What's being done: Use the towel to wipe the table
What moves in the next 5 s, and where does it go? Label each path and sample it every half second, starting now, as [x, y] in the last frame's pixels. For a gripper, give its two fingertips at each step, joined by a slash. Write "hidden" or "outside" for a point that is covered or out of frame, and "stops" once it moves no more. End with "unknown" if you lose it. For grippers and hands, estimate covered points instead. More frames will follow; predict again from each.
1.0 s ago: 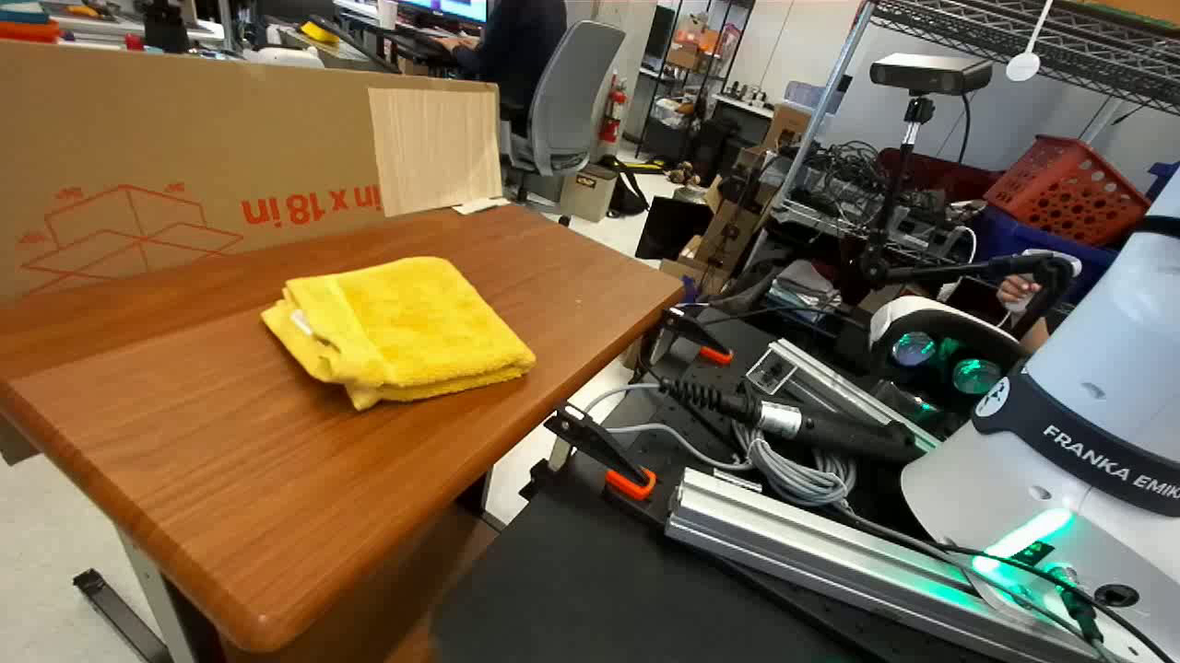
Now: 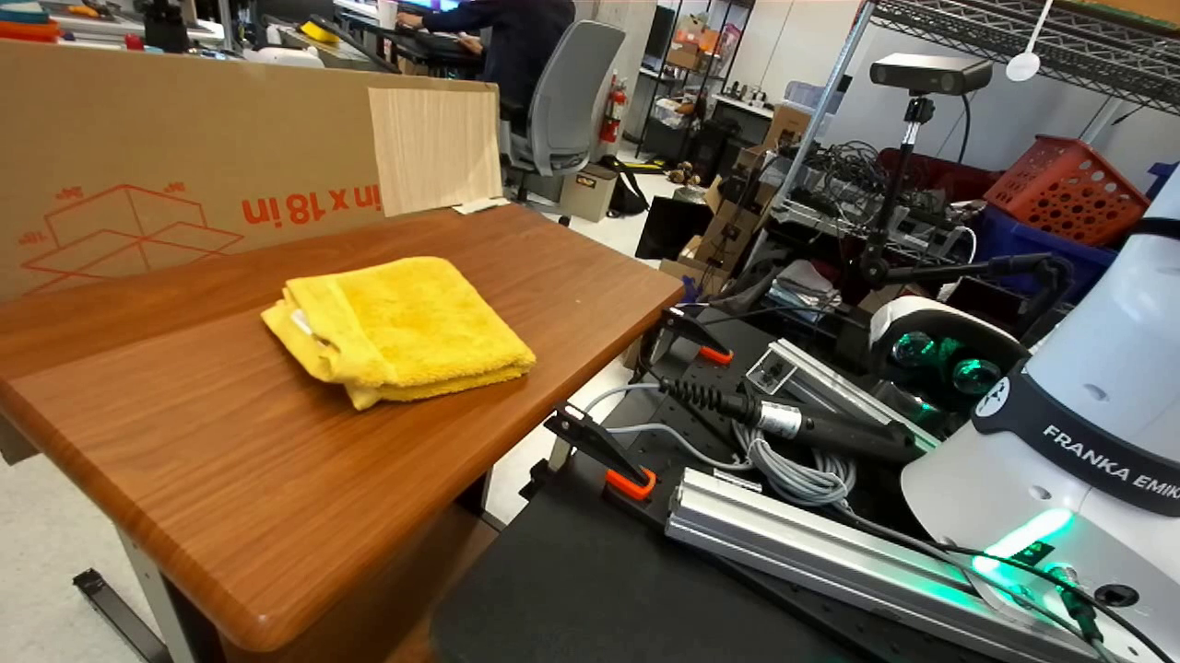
yellow folded towel: [398, 330] [398, 330] [398, 330] [398, 330] [398, 330] [398, 330] [401, 328] [436, 299] [488, 273] [521, 261] [553, 273]
gripper: outside [645, 66]/[576, 24] [631, 196]/[566, 196] [628, 192]/[558, 180] [551, 201]/[462, 172] [476, 277]/[371, 259] [435, 308]/[339, 293] [461, 295]/[381, 278] [519, 274]/[452, 255] [560, 252]/[504, 232] [570, 254]/[515, 235]

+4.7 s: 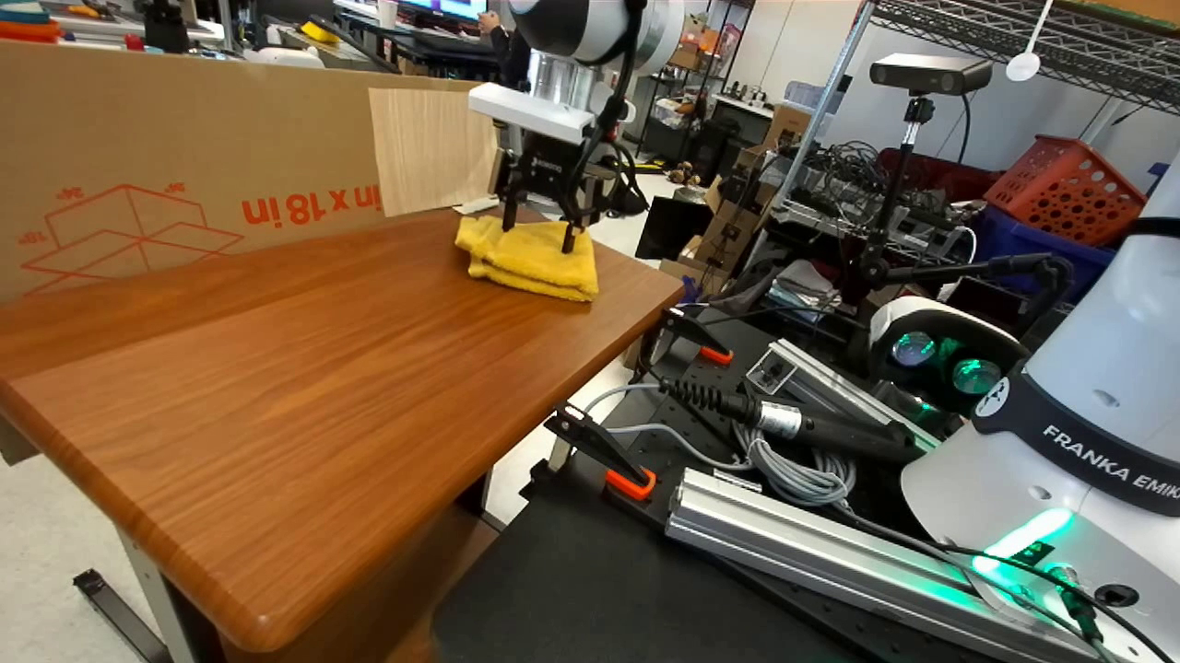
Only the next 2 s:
yellow folded towel: [529, 258] [565, 280] [601, 302] [566, 314] [564, 315]
gripper: [565, 250]/[511, 230] [581, 258]/[524, 240] [620, 288]/[553, 280] [588, 295]/[515, 289] [499, 261]/[411, 241]

